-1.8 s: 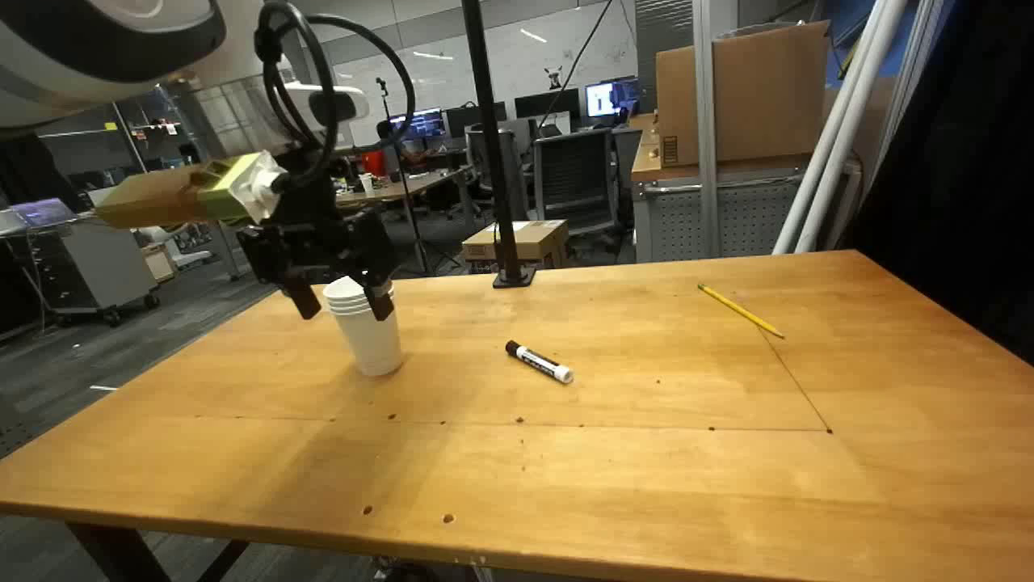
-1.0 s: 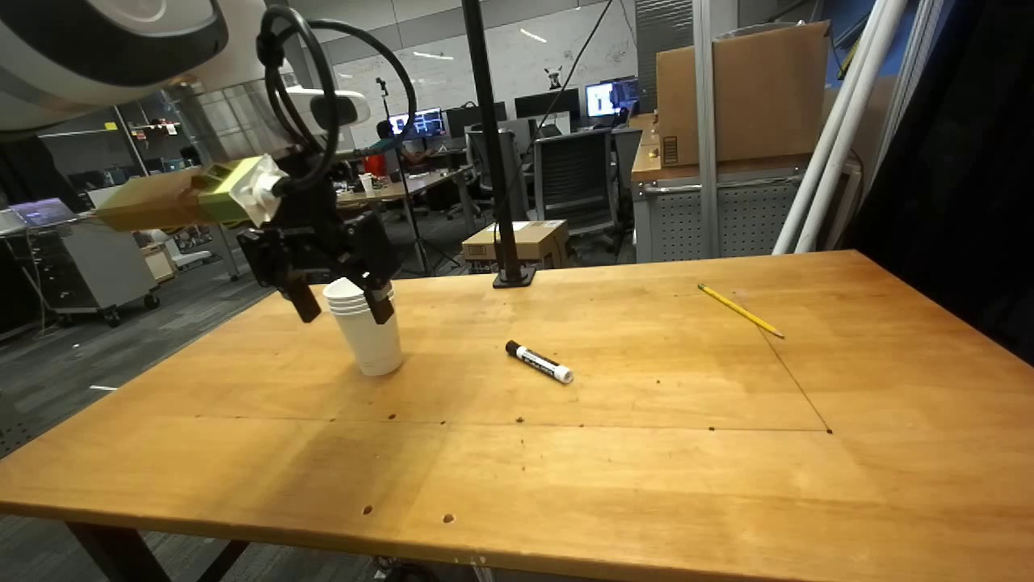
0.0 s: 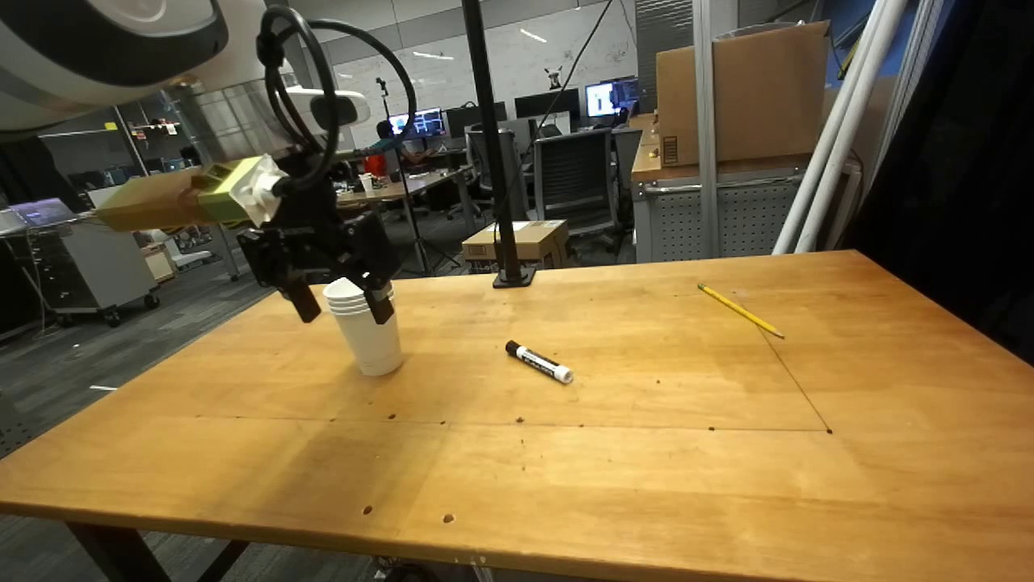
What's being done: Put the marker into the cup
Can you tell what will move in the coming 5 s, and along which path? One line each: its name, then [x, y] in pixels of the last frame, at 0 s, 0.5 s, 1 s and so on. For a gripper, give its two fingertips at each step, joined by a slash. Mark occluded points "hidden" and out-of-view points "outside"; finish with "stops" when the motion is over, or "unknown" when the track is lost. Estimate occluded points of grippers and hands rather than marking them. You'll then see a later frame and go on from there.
gripper: [383, 319]/[315, 319] [386, 319]/[316, 320] [416, 311]/[331, 323] [426, 307]/[345, 332] [462, 302]/[396, 332] [498, 308]/[438, 340] [526, 319]/[468, 354] [546, 328]/[490, 362] [540, 331]/[487, 362] [551, 334]/[502, 364] [549, 350]/[503, 378]

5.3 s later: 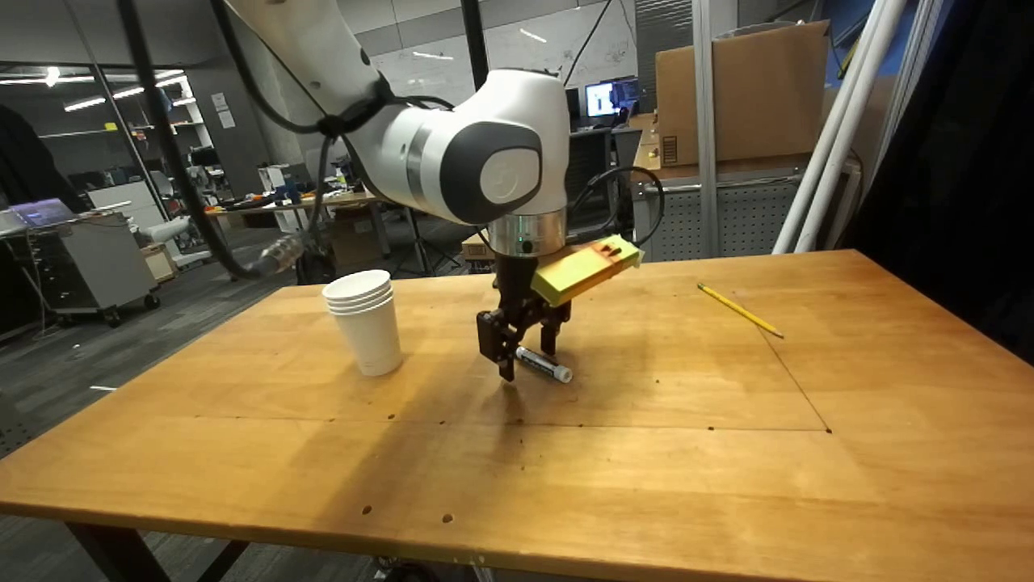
black and white marker: [540, 362] [541, 361] [541, 355] [518, 329] [468, 290] [427, 264] [405, 249] [393, 236] [386, 214] [390, 202] [387, 217]
gripper: [546, 356]/[507, 381] [540, 362]/[530, 369] [539, 363]/[532, 366] [520, 328]/[512, 331] [470, 293]/[462, 296] [434, 264]/[426, 266] [412, 251]/[405, 253] [402, 235]/[395, 237] [391, 208]/[384, 210] [404, 194]/[397, 196] [396, 212]/[390, 214]

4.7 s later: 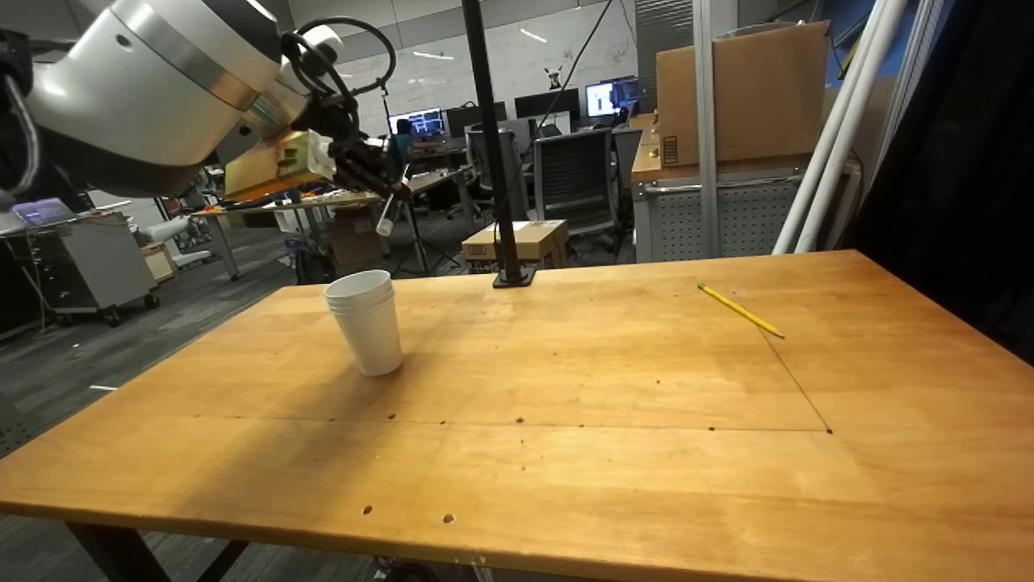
black and white marker: [393, 204] [381, 225] [357, 204] [341, 212] [352, 239] [343, 246] [335, 233] [361, 278] [376, 304] [361, 310] [360, 310]
gripper: [404, 199]/[398, 200] [392, 219]/[386, 221] [365, 193]/[359, 196] [339, 192]/[333, 194] [363, 233]/[357, 235] [353, 236]/[347, 237] [340, 224]/[333, 225] [370, 223]/[343, 227] [377, 226]/[336, 232] stops

